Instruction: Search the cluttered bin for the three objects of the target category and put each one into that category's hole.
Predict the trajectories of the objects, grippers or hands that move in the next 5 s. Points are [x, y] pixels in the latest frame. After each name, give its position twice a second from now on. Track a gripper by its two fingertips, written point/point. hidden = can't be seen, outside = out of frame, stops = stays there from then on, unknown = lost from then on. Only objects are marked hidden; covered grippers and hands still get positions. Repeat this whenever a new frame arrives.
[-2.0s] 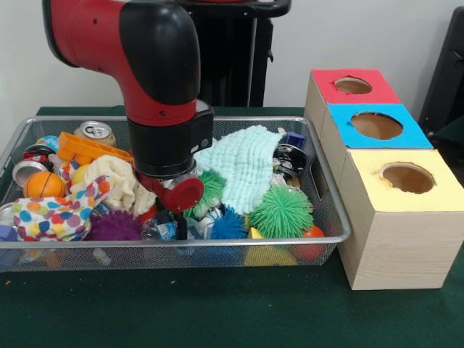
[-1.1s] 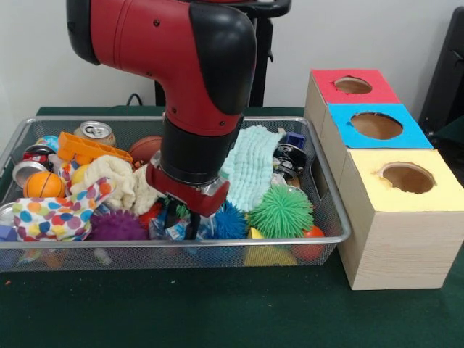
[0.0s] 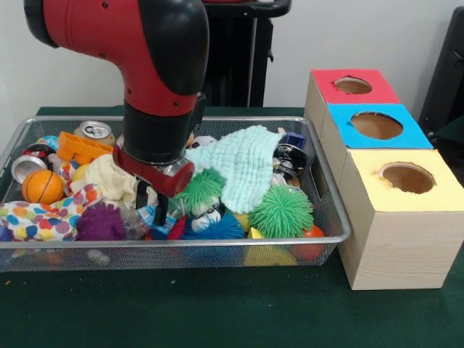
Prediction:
crushed clear plastic bottle: [152, 216] [152, 181] [160, 165] [184, 160] [234, 151] [277, 138] [305, 127] [337, 112] [371, 99] [383, 98] [378, 115]
green spiky toy with eyes: [199, 191] [201, 181] [192, 191] [192, 194] stops
gripper: [149, 214]/[140, 209] [150, 180]/[141, 175] [159, 169]/[150, 164] [191, 163]/[181, 158] [246, 153]/[235, 149] [286, 139]/[275, 136] [314, 125]/[302, 122] [350, 110]/[338, 107] [385, 93]/[372, 91] [385, 100]/[374, 98] [382, 121]/[371, 119]

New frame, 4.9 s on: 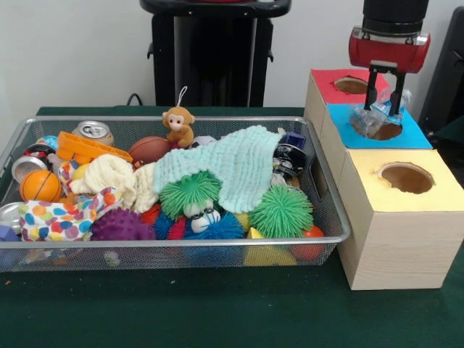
crushed clear plastic bottle: [378, 114] [378, 122] [378, 128] [376, 133] [372, 136] [372, 136] [372, 136] [371, 133] [373, 129] [374, 127] hidden
gripper: [383, 114]/[371, 112] [380, 133]/[369, 132] [374, 145]/[363, 143] [370, 151]/[360, 149] [361, 158]/[351, 156] [361, 158]/[351, 156] [361, 158]/[351, 156] [363, 150]/[353, 147] [365, 142]/[355, 139] [364, 143]/[354, 140] [377, 151]/[352, 145]

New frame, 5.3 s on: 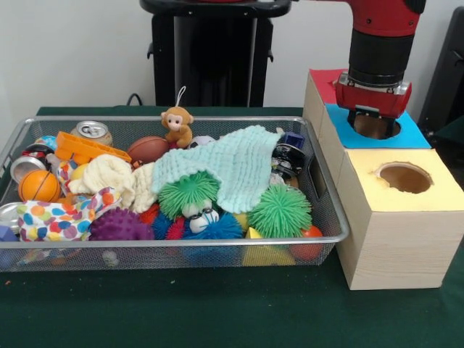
gripper: [375, 153]/[350, 148] [375, 153]/[350, 148] [375, 152]/[350, 147] [376, 148]/[350, 142] [379, 135]/[353, 130] [372, 113]/[345, 107] [348, 84]/[321, 78] [250, 103]/[227, 94] [197, 135]/[175, 123] [184, 170]/[162, 158] [180, 194]/[158, 183]

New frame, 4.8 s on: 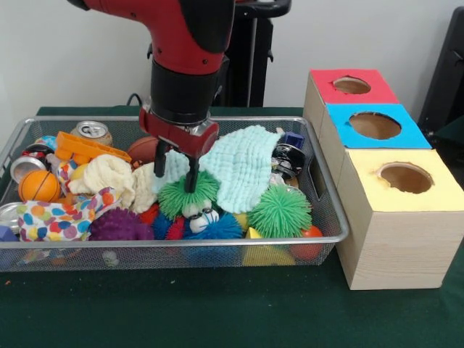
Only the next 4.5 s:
green spiky toy with eyes: [190, 196] [186, 199] [188, 197] [188, 197] [188, 197] [188, 197] [188, 197] [185, 199] [178, 203] [175, 204]
mint green cloth: [225, 166] [224, 167] [224, 167] [224, 167] [224, 167] [224, 167] [224, 167] [223, 169] [219, 173] [217, 175]
gripper: [181, 188]/[158, 177] [175, 199]/[152, 187] [152, 199]/[130, 188] [152, 207]/[130, 195] [187, 213]/[163, 202] [233, 199]/[207, 190] [254, 177]/[228, 169] [244, 187]/[219, 178] [217, 214]/[194, 205] [218, 216]/[195, 208]

